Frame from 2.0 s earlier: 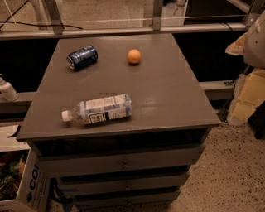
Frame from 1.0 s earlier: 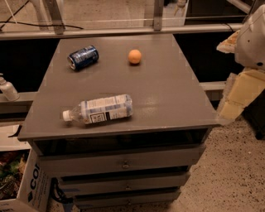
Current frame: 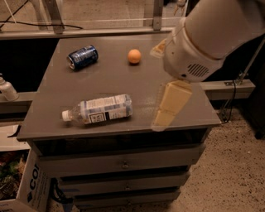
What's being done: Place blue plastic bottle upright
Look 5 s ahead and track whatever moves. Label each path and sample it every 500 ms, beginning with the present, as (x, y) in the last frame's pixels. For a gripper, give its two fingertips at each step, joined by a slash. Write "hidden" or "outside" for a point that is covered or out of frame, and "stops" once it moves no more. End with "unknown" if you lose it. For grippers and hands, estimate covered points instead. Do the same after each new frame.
robot gripper: (158, 128)/(151, 53) (150, 124)/(147, 54) (142, 121)/(142, 55) (128, 121)/(127, 58) (113, 122)/(112, 61) (102, 124)/(99, 65) (96, 129)/(92, 70) (91, 129)/(88, 73) (88, 132)/(85, 79) (88, 131)/(85, 88) (88, 123)/(87, 99)

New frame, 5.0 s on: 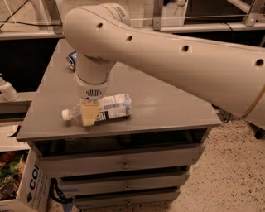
clear plastic bottle with blue label: (98, 108) (98, 106) (96, 102) (95, 91) (93, 81) (93, 73) (95, 69) (99, 67) (103, 64) (107, 62) (112, 62)
robot gripper: (88, 123)/(87, 99) (88, 120)/(86, 100) (86, 116)/(85, 95) (83, 103)/(83, 83) (79, 90)/(81, 70) (77, 80)/(81, 60) (79, 75)/(87, 55) (83, 72)/(91, 52) (87, 68)/(95, 48) (92, 65)/(101, 46) (98, 62)/(110, 45)

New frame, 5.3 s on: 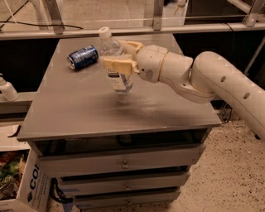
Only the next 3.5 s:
clear plastic bottle with blue label: (116, 62) (119, 67) (121, 70) (121, 70) (122, 71) (123, 71) stops
robot gripper: (102, 60)/(116, 45) (105, 63)/(120, 50) (108, 66)/(123, 55) (108, 66)/(123, 55) (109, 70)/(129, 55) (110, 76)/(137, 55) (115, 87)/(149, 56) (123, 85)/(157, 54)

